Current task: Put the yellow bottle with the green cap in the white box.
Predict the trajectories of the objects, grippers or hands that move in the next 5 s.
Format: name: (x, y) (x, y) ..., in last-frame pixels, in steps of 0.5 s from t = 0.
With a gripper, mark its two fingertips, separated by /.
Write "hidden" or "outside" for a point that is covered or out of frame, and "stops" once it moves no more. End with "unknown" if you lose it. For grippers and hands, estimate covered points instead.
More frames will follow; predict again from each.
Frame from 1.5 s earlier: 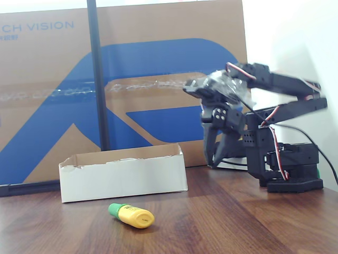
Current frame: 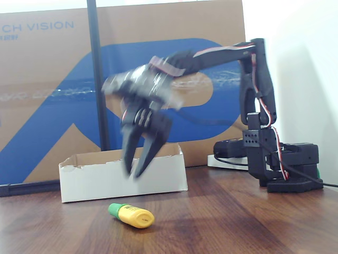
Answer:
black robot gripper: (128, 176)/(135, 179) (112, 187)/(134, 194) (108, 195)/(138, 203) (122, 195)/(150, 202) (125, 196)/(153, 204) (121, 197)/(152, 208) (117, 200)/(149, 211) (118, 201)/(150, 210) (125, 196)/(158, 202) (133, 192)/(167, 194) (125, 197)/(160, 199)

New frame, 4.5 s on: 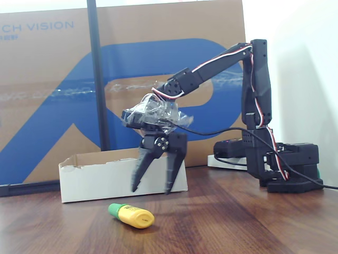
yellow bottle with green cap: (132, 216) (132, 216) (132, 216) (132, 216) (132, 216) (131, 215) (132, 215) (135, 215) (139, 214) stops
black robot gripper: (133, 192)/(167, 194) (125, 197)/(160, 199) (117, 202)/(154, 203) (109, 207)/(147, 207) (120, 206)/(149, 207) (130, 205)/(150, 206) (143, 206)/(156, 207) (158, 210)/(167, 211) (174, 214)/(179, 215) (179, 216)/(182, 217) (175, 215)/(180, 216)

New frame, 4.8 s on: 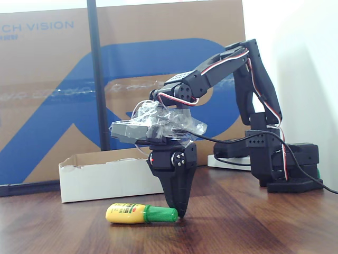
yellow bottle with green cap: (140, 214) (140, 214) (139, 214) (135, 215) (134, 215) (134, 215) (136, 215) (140, 215) (144, 215) (149, 215) (150, 215)
black robot gripper: (178, 216)/(182, 217) (171, 214)/(178, 215) (162, 213)/(175, 212) (152, 211)/(172, 208) (137, 204)/(163, 201) (127, 200)/(156, 199) (125, 206)/(157, 205) (132, 205)/(157, 205) (143, 200)/(158, 201) (155, 195)/(158, 197) (163, 201)/(167, 203)

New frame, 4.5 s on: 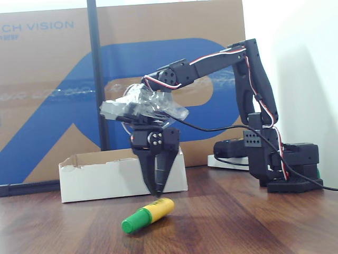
yellow bottle with green cap: (149, 215) (150, 215) (151, 215) (151, 215) (151, 216) (150, 217) (150, 218) (149, 219) (145, 221) (142, 222) (137, 224)
black robot gripper: (155, 195)/(158, 197) (163, 201)/(167, 203) (171, 207)/(175, 208) (180, 212)/(184, 213) (191, 215)/(194, 216) (178, 215)/(181, 216) (165, 215)/(169, 216) (152, 215)/(158, 216) (139, 211)/(151, 213) (126, 208)/(144, 210) (126, 211)/(146, 214)

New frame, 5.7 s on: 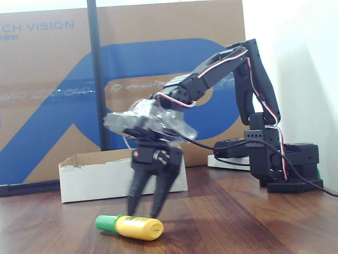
yellow bottle with green cap: (131, 227) (131, 227) (131, 227) (130, 227) (129, 227) (133, 226) (144, 223) (156, 219) (140, 186) (117, 144) (125, 136)
black robot gripper: (131, 218)/(152, 222) (134, 218)/(159, 220) (132, 217)/(161, 219) (125, 217)/(156, 220) (118, 217)/(150, 220) (116, 217)/(146, 220) (122, 220)/(145, 219) (127, 223)/(143, 217) (118, 186)/(134, 186) (106, 139)/(124, 147) (127, 133)/(138, 141)

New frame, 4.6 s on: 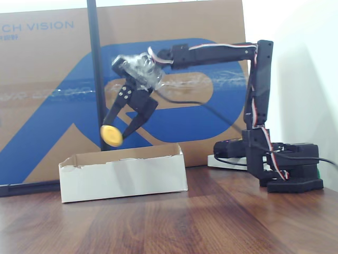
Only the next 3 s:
yellow bottle with green cap: (112, 136) (129, 136) hidden hidden hidden hidden hidden
black robot gripper: (104, 130)/(121, 139) (133, 134)/(143, 141) (151, 143)/(157, 150) (166, 153)/(171, 161) (181, 164)/(184, 172) (196, 176)/(201, 181) (205, 183)/(210, 186)

